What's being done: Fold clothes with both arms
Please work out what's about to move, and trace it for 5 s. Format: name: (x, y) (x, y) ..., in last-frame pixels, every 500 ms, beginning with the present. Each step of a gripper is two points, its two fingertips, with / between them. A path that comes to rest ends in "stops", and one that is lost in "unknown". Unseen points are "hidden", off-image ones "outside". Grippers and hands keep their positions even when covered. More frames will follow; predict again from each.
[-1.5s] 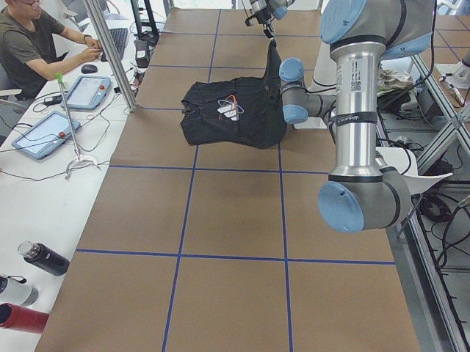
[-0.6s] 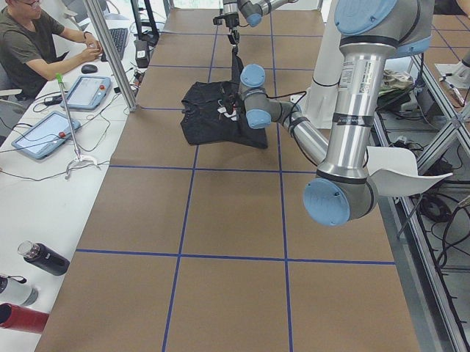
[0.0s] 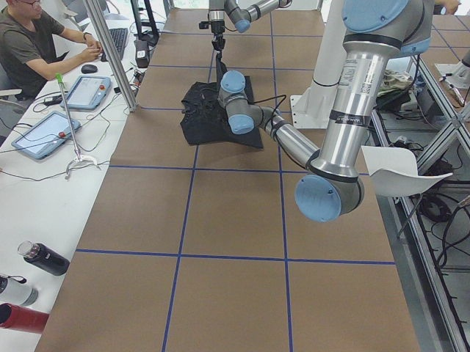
robot's left gripper: (223, 119)/(223, 119) (211, 126)/(211, 125) (203, 130)/(203, 129) (198, 133)/(198, 133) (196, 138)/(196, 138) (196, 133)/(195, 133) (195, 132)/(195, 132) (196, 133)/(195, 130) (198, 139)/(192, 124) (198, 134)/(192, 117) (198, 129)/(193, 111)
robot's right gripper: (221, 58)/(221, 58) (213, 58)/(213, 58) (207, 61)/(207, 61) (204, 63)/(204, 63) (203, 65)/(203, 65) (201, 66)/(201, 66) (201, 67)/(201, 67) (201, 67)/(201, 67) (196, 65)/(202, 63) (205, 67)/(212, 64) (226, 73)/(231, 69)

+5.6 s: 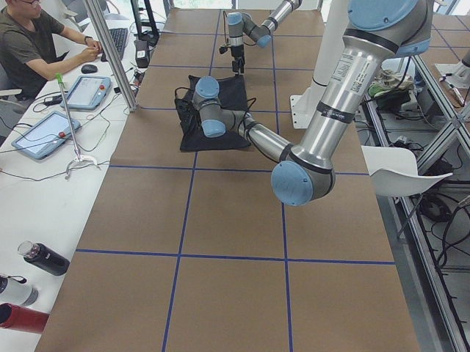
black t-shirt: (216, 114) (216, 114) (216, 114) (216, 114) (221, 113) (226, 112) (232, 113) (238, 113) (244, 114) stops
robot's left gripper: (199, 126)/(194, 108) (199, 126)/(194, 108) (199, 127)/(194, 109) (199, 128)/(194, 110) (199, 128)/(194, 110) (199, 128)/(193, 110) (199, 127)/(194, 109) (200, 127)/(194, 109) (201, 127)/(196, 109) (212, 136)/(206, 118) (228, 151)/(222, 134)
robot's right gripper: (239, 78)/(243, 73) (240, 78)/(245, 73) (241, 79)/(244, 76) (243, 79)/(243, 78) (245, 77)/(245, 77) (261, 75)/(261, 75) (287, 81)/(287, 81) (298, 84)/(298, 83) (285, 82)/(288, 79) (255, 73)/(261, 71) (237, 66)/(243, 66)

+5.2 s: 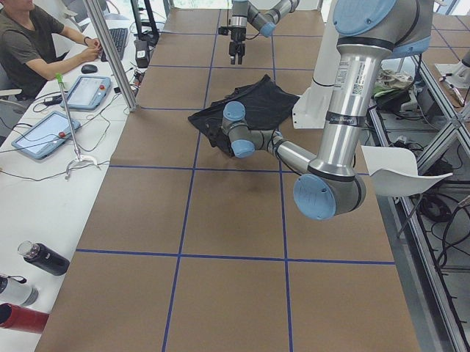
black t-shirt: (246, 114) (246, 114) (246, 114) (246, 114) (242, 113) (237, 111) (232, 111) (225, 112) (221, 114) stops
robot's left gripper: (231, 153)/(224, 137) (235, 155)/(229, 140) (236, 155)/(231, 143) (234, 148)/(234, 148) (228, 145)/(228, 145) (203, 138)/(203, 138) (184, 125)/(184, 125) (174, 121)/(174, 121) (171, 121)/(171, 119) (166, 128)/(164, 111) (171, 131)/(170, 113)
robot's right gripper: (234, 64)/(240, 64) (232, 62)/(238, 62) (231, 61)/(237, 61) (231, 61)/(238, 61) (231, 61)/(237, 61) (231, 61)/(237, 61) (228, 59)/(235, 60) (226, 58)/(233, 58) (225, 58)/(232, 58) (229, 65)/(234, 64) (242, 82)/(243, 76)

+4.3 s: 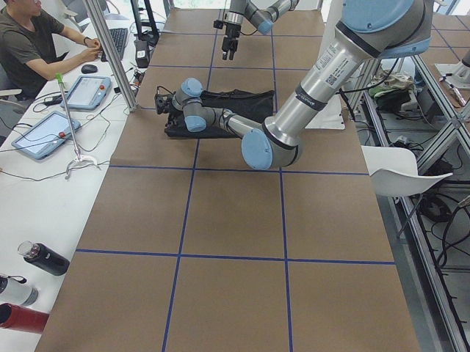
robot's left gripper: (168, 124)/(167, 113) (167, 131)/(166, 113) (177, 131)/(176, 114) (180, 130)/(181, 112) stops
robot's right gripper: (225, 59)/(232, 60) (236, 74)/(238, 71) (248, 88)/(246, 80) (257, 93)/(252, 84) (260, 95)/(254, 86) (261, 95)/(256, 86) (262, 96)/(257, 87) (261, 95)/(255, 85) (257, 91)/(252, 82) (253, 87)/(248, 77) (247, 84)/(243, 75)

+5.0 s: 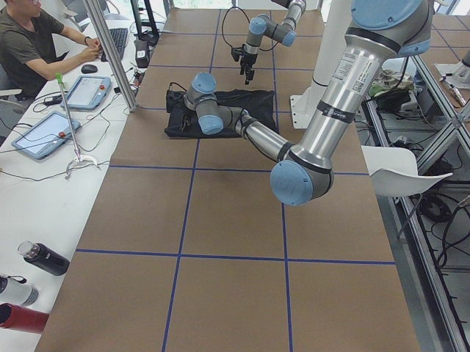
robot's right gripper: (247, 84)/(243, 75) (243, 89)/(239, 79) (242, 95)/(237, 84) (242, 96)/(238, 86) (243, 96)/(238, 86) (241, 94)/(237, 84) (237, 88)/(234, 78) (232, 81)/(230, 72) (225, 83)/(222, 74) (206, 92)/(205, 81) (195, 97)/(194, 86)

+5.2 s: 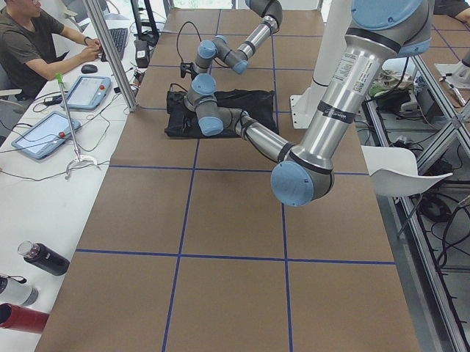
robot's left gripper: (183, 130)/(184, 112) (183, 129)/(184, 111) (183, 128)/(184, 110) (183, 128)/(184, 110) (184, 128)/(184, 109) (196, 125)/(197, 106) (222, 119)/(219, 100) (250, 125)/(246, 107) (269, 132)/(263, 116) (276, 132)/(270, 118) (278, 131)/(273, 119)
robot's right gripper: (194, 98)/(193, 87) (196, 98)/(195, 87) (198, 94)/(196, 83) (201, 91)/(199, 80) (206, 86)/(204, 76) (220, 72)/(218, 66) (230, 63)/(232, 59) (238, 64)/(240, 61) (241, 67)/(243, 64) stops

